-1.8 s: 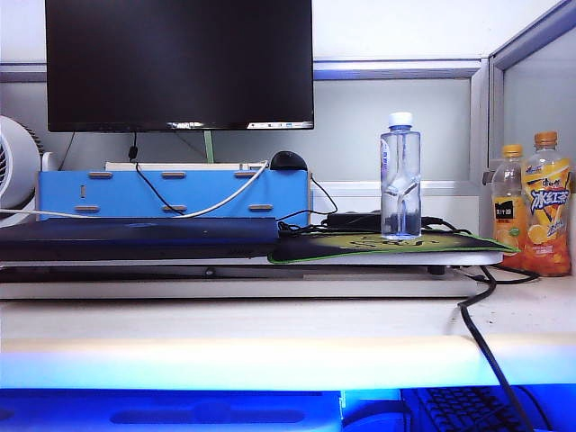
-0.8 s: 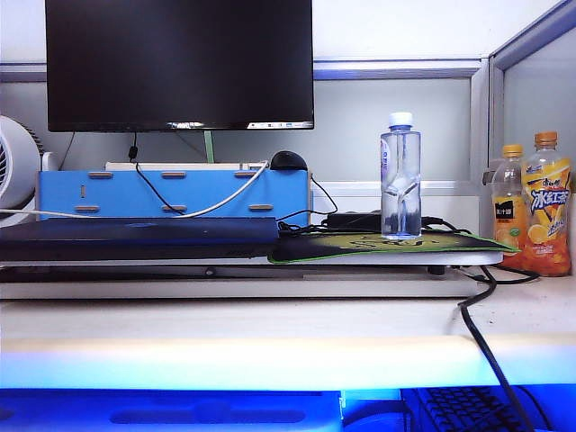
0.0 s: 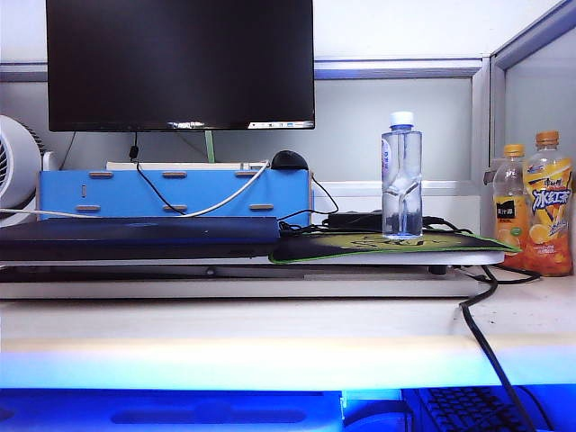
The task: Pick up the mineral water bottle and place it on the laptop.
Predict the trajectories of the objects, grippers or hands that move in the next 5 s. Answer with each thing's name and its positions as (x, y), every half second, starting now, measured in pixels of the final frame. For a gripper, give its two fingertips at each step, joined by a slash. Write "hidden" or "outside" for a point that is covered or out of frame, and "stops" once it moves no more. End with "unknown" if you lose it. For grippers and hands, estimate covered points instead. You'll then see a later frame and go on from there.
clear mineral water bottle with white cap: (400, 176) (400, 176) (400, 176) (400, 176) (400, 176) (400, 177) (400, 177) (401, 176) (374, 107) (291, 37) (229, 90)
robot's right gripper: outside outside (441, 43)/(492, 77) (418, 135)/(473, 130) (383, 144)/(431, 140) (372, 159)/(417, 154) (374, 174)/(419, 167) (390, 171)/(408, 168) (376, 97)/(394, 94) outside/(287, 0) (210, 80)/(228, 86)

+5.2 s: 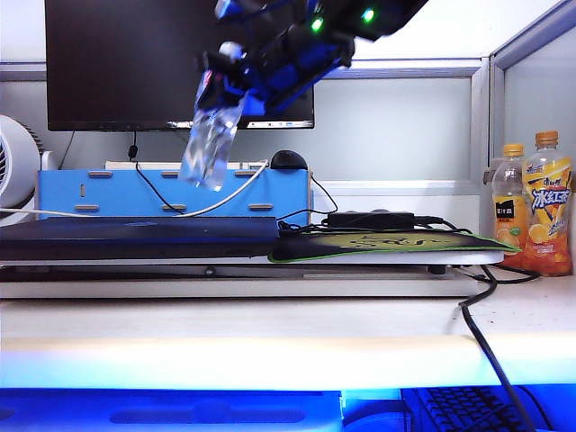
clear mineral water bottle with white cap: (216, 118) (206, 150) (206, 155) (200, 155) stops
robot's right gripper: (203, 105)/(221, 110) (193, 138)/(213, 142) (194, 144)/(213, 146) (176, 141)/(216, 147) (161, 74)/(210, 86) outside outside outside outside outside outside

